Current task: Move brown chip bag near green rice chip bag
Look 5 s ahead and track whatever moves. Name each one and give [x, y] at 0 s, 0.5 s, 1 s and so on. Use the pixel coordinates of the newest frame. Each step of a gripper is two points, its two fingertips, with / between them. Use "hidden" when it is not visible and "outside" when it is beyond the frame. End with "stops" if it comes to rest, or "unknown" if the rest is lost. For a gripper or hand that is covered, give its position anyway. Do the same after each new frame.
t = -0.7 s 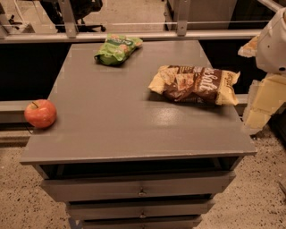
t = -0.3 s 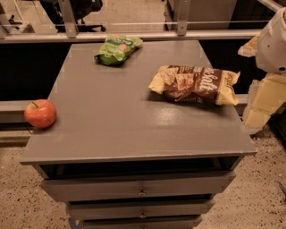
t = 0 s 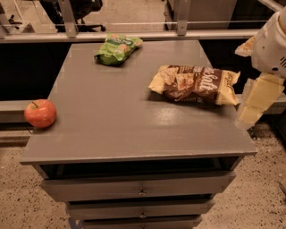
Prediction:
brown chip bag: [194, 85] [194, 85] [194, 85] [194, 85] [195, 81] [200, 69] [212, 47] [210, 47] [196, 41] [178, 36] [160, 37]
robot gripper with yellow fingers: [240, 126]/[236, 52] [223, 113]/[226, 49] [208, 107]/[216, 51] [196, 104]/[205, 61] [194, 90]/[199, 69] [200, 70]/[203, 64] [212, 45]/[215, 39] [210, 44]/[213, 39] [196, 38]/[200, 33] [179, 32]/[182, 28] [161, 34]/[164, 29]

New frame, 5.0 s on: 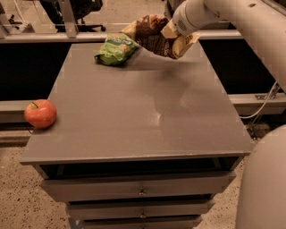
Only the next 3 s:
brown chip bag: [160, 37] [153, 40] [148, 42] [144, 43] stops
robot gripper with yellow fingers: [161, 34]/[164, 29] [154, 35]/[157, 31] [146, 36]/[149, 32] [137, 38]/[143, 30] [125, 40]/[142, 26] [146, 38]/[161, 26] [167, 39]/[180, 30]

